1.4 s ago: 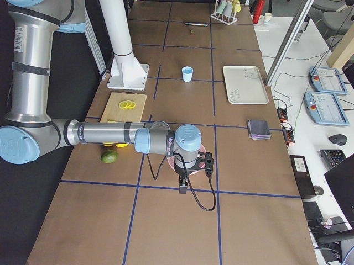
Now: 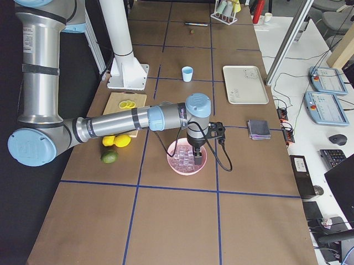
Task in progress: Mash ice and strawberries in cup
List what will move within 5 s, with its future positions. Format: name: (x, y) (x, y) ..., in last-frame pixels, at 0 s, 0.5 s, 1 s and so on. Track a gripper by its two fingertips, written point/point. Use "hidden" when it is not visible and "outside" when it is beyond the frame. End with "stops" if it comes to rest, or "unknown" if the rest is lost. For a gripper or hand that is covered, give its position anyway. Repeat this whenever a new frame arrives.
clear ice cube: (180, 156) (180, 156) (180, 156) (180, 156) (180, 156) (180, 155) (183, 145) (190, 123) (190, 105) (189, 89) (188, 73)
robot's right gripper: (195, 146)/(197, 163) (195, 133)/(196, 149) (190, 134)/(191, 149) (183, 142)/(184, 156) (180, 146)/(180, 159) (180, 150)/(180, 159) (181, 149)/(181, 153) (188, 123)/(188, 127) (196, 91)/(196, 94) (192, 70)/(192, 73) (188, 66)/(188, 68)

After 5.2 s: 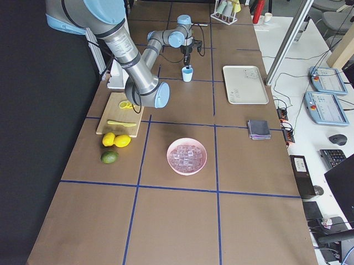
robot's right gripper: (188, 67)/(188, 69) (188, 68)/(187, 72) (191, 64)/(189, 72) (198, 70)/(196, 80) (199, 92)/(200, 104) (195, 115)/(199, 128) (194, 133)/(198, 147) (192, 142)/(195, 154) (189, 144)/(193, 155) (189, 147)/(192, 157) (189, 150)/(191, 156)

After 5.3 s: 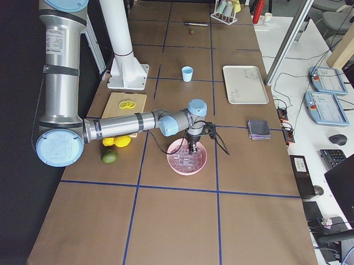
clear ice cube: (193, 152) (201, 122) (208, 93) (201, 75) (195, 65) (191, 66) hidden hidden hidden hidden hidden
robot's right gripper: (190, 150)/(191, 154) (198, 129)/(199, 132) (206, 91)/(207, 94) (201, 69)/(200, 71) (196, 63)/(195, 65) (191, 66)/(190, 68) (190, 64)/(188, 70) (194, 65)/(192, 73) (198, 83)/(199, 93) (196, 113)/(199, 125) (187, 136)/(192, 150)

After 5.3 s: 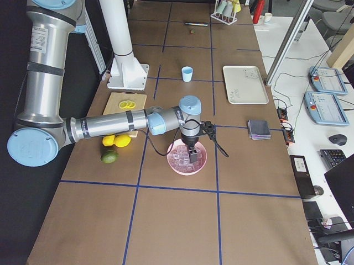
clear ice cube: (186, 162) (186, 162) (186, 162) (187, 161) (188, 159) (190, 153) (196, 126) (202, 94) (196, 77) (191, 66) hidden
robot's right gripper: (188, 146)/(192, 161) (185, 153)/(188, 167) (183, 153)/(186, 167) (183, 155)/(186, 165) (183, 159)/(184, 163) (187, 153)/(188, 157) (199, 128)/(199, 131) (202, 94)/(202, 97) (196, 74)/(195, 76) (192, 65)/(191, 67) (191, 64)/(190, 68)

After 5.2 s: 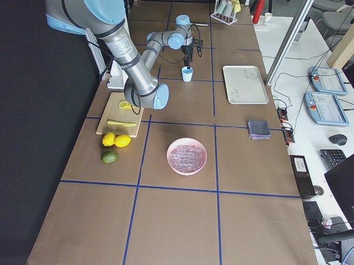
robot's left gripper: outside/(189, 2) outside/(189, 2) outside/(190, 1) outside/(192, 1) outside/(196, 1) outside/(199, 1) (198, 8)/(196, 12) (196, 20)/(194, 25) (195, 27)/(193, 32) (194, 29)/(192, 34) (193, 30)/(191, 35)
robot's right gripper: (191, 63)/(189, 69) (193, 61)/(190, 70) (205, 71)/(205, 81) (211, 95)/(214, 106) (200, 129)/(206, 144) (177, 162)/(182, 181) (173, 167)/(177, 186) stops

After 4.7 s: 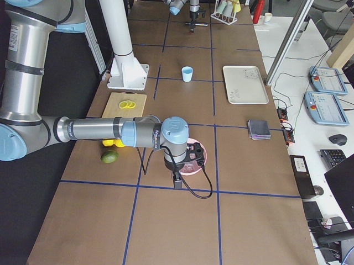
small red strawberry: (192, 31) (192, 31) (191, 31) (191, 33) (193, 43) (191, 54) (188, 62) hidden hidden hidden hidden
robot's left gripper: (194, 30)/(192, 35) (193, 31)/(191, 36) (191, 33)/(190, 36) (191, 33)/(190, 35) (195, 38)/(195, 40) (190, 56)/(190, 58) (185, 64)/(186, 66) (185, 62)/(185, 67) (185, 60)/(186, 67) (189, 46)/(187, 53) (197, 26)/(194, 32)

